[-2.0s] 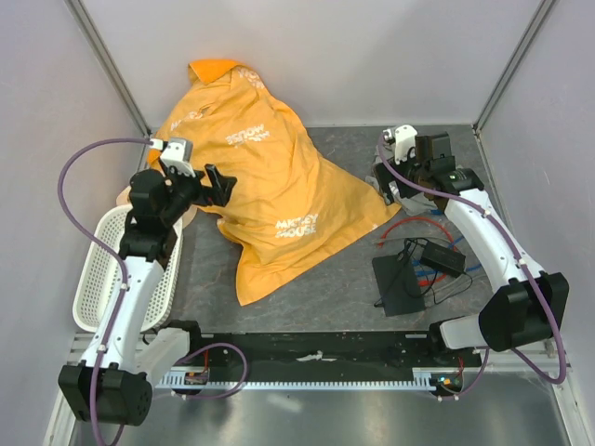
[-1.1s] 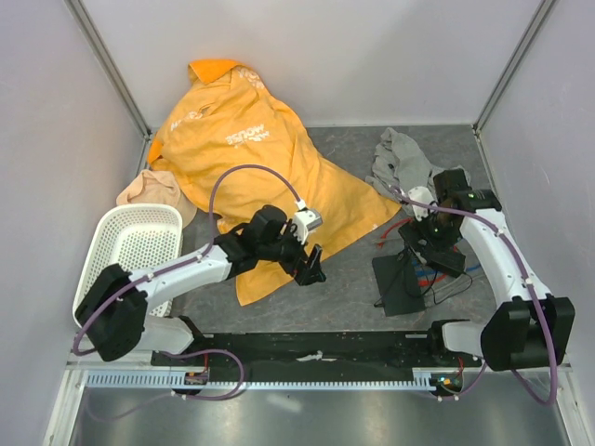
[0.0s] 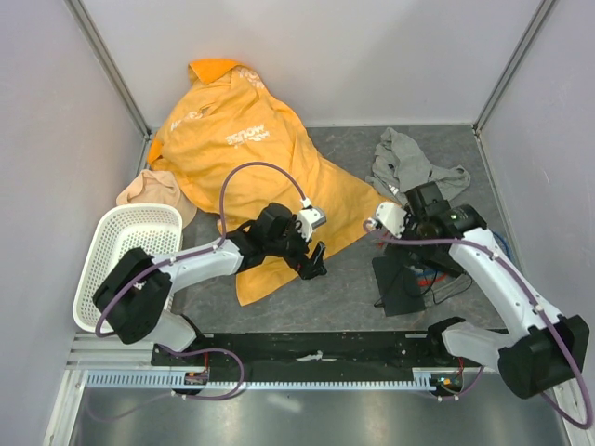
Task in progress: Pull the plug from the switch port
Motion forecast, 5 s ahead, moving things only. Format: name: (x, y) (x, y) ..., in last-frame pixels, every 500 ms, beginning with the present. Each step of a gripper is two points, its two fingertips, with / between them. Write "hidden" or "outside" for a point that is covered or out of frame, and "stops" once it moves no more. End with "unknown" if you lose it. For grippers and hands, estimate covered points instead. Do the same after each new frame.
orange Mickey Mouse cloth: (264, 180) (264, 180) (264, 180) (263, 178) (259, 178) (259, 171) (259, 147) stops
black network switch: (399, 284) (398, 286) (391, 279) (374, 255) (373, 253) (373, 253) (373, 253) (373, 253) (373, 253) (372, 251) (355, 252)
black power adapter with cord: (443, 260) (443, 260) (437, 257) (424, 248) (423, 247) (423, 247) (423, 247) (423, 247) (423, 247) (423, 245) (407, 246)
blue ethernet cable: (474, 260) (474, 260) (468, 259) (453, 255) (452, 255) (452, 255) (452, 255) (452, 255) (452, 255) (452, 255) (442, 255)
blue ethernet cable: (462, 248) (462, 248) (458, 248) (447, 246) (446, 246) (446, 246) (446, 246) (446, 246) (446, 246) (446, 246) (436, 248)
red ethernet cable: (425, 246) (425, 246) (422, 243) (414, 236) (414, 235) (414, 235) (414, 235) (414, 235) (414, 235) (414, 235) (408, 236)
robot's left gripper: (310, 251)/(326, 270) (296, 235)/(316, 247) (287, 233)/(308, 242) (284, 223)/(305, 229) (309, 246)/(309, 246) (314, 237)/(314, 237) (349, 169)/(349, 169) (329, 169)/(340, 175) (323, 231)/(335, 233) (343, 226)/(356, 225) (340, 236)/(352, 235)
robot's right gripper: (410, 264)/(423, 235) (414, 312)/(405, 280) (402, 302)/(394, 272) (365, 270)/(363, 240) (364, 226)/(380, 208) (368, 220)/(384, 206) (381, 225)/(401, 210) (380, 227)/(401, 213) (369, 256)/(394, 257) (369, 248)/(394, 249) (350, 258)/(372, 250)

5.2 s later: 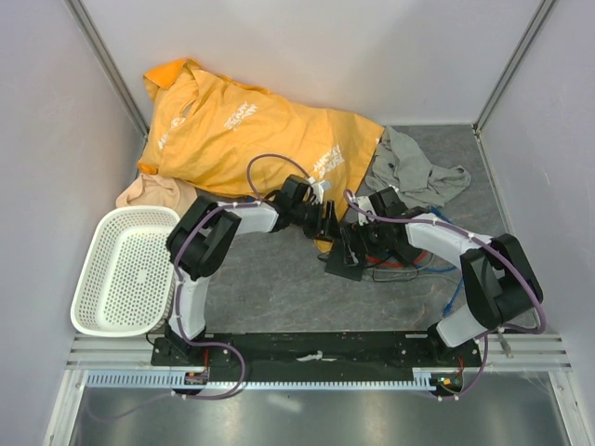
robot's left gripper: (334, 241)/(345, 240) (322, 263)/(331, 264) (305, 244)/(323, 250) (297, 232)/(308, 231) (312, 242)/(318, 241) (320, 258)/(324, 257) (325, 262)/(329, 261) (326, 266)/(328, 265) stops
robot's right gripper: (345, 263)/(367, 254) (346, 259)/(368, 248) (351, 239)/(372, 222) (338, 223)/(346, 215) (341, 244)/(347, 237) (347, 250)/(353, 243) (348, 252)/(356, 242) (348, 252)/(357, 241) (346, 251)/(356, 238) stops

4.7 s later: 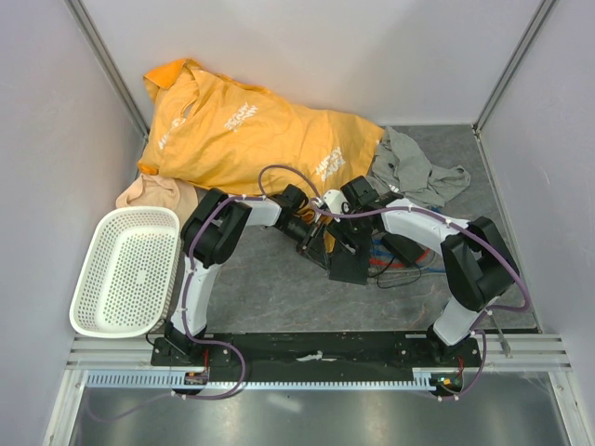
robot's left gripper: (328, 267)/(330, 267) (328, 268)/(329, 268) (329, 268)/(330, 268) (330, 268)/(331, 268) (330, 268)/(330, 268) (330, 268)/(330, 268) (330, 269)/(330, 269) (329, 269)/(329, 269) (328, 268)/(328, 268) (308, 262)/(308, 262) (314, 245)/(314, 245)
robot's right gripper: (345, 249)/(354, 236) (344, 250)/(355, 236) (345, 250)/(356, 235) (345, 251)/(357, 234) (344, 251)/(357, 234) (342, 248)/(352, 229) (341, 268)/(341, 266) (345, 269)/(345, 268) (345, 268)/(345, 266) (345, 268)/(345, 265) (336, 261)/(336, 243)

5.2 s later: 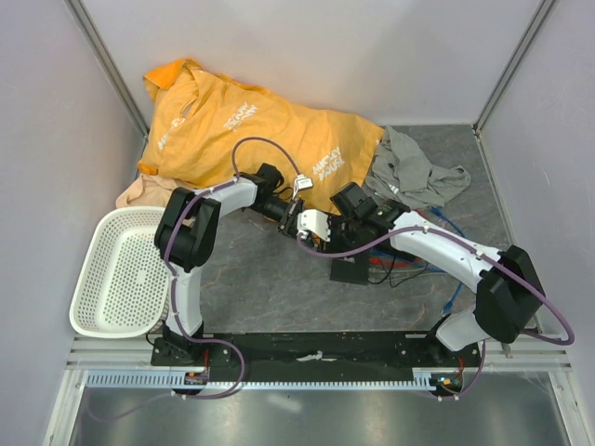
black power adapter with cord: (396, 242) (396, 242) (401, 236) (428, 197) (483, 163) (463, 210) (471, 226) stops
robot's left gripper: (313, 245)/(313, 245) (311, 247)/(311, 247) (303, 244)/(305, 243) (304, 247)/(307, 245) (307, 251)/(309, 250) (307, 253)/(310, 251) (310, 257)/(312, 255) (311, 248)/(316, 251) (296, 219)/(305, 227) (294, 216)/(304, 224) (311, 231)/(321, 240)
robot's right gripper: (334, 257)/(335, 236) (325, 243)/(325, 241) (371, 179)/(371, 179) (452, 137)/(452, 137) (508, 102)/(508, 102) (488, 174)/(488, 174) (475, 213)/(499, 206) (382, 212)/(399, 196) (359, 230)/(370, 221) (338, 242)/(348, 234) (362, 212)/(370, 204)

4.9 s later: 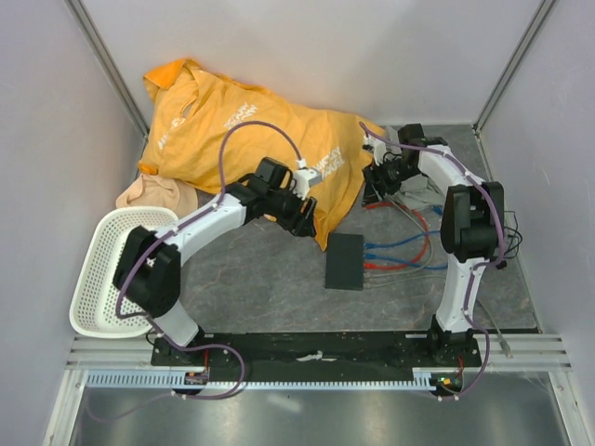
robot's left gripper: (306, 225)/(316, 234) (333, 249)/(333, 249) (338, 253)/(338, 253) stops
robot's right gripper: (362, 205)/(372, 197) (365, 242)/(370, 237) (364, 246)/(367, 246) (364, 245)/(367, 245) (365, 245)/(367, 245) (366, 245)/(367, 245) (366, 244)/(367, 244) (368, 244)/(369, 244) (372, 244)/(372, 244) (372, 239)/(373, 239) (377, 224)/(377, 224)

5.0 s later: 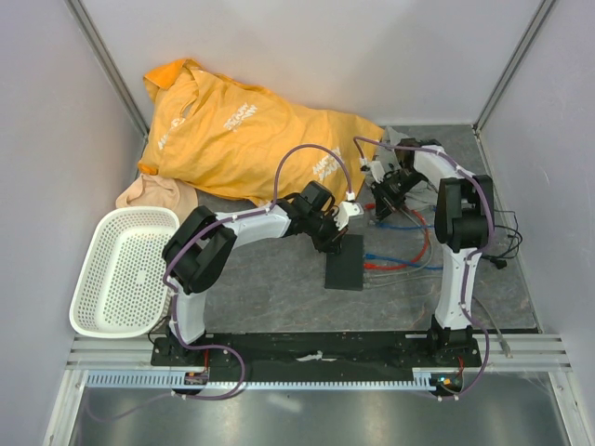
blue ethernet cable: (437, 245) (440, 232) (453, 230) (471, 186) (465, 223) (483, 203) (455, 232) (435, 264) (438, 250) stops
robot's right gripper: (377, 222)/(377, 222) (383, 184)/(384, 184) (427, 147)/(428, 147) (479, 79)/(481, 78) (471, 177)/(472, 177) (515, 103)/(516, 103) (482, 183)/(483, 183) (470, 223)/(470, 223) (450, 195)/(472, 197) (383, 227)/(396, 223) (362, 240)/(368, 239)

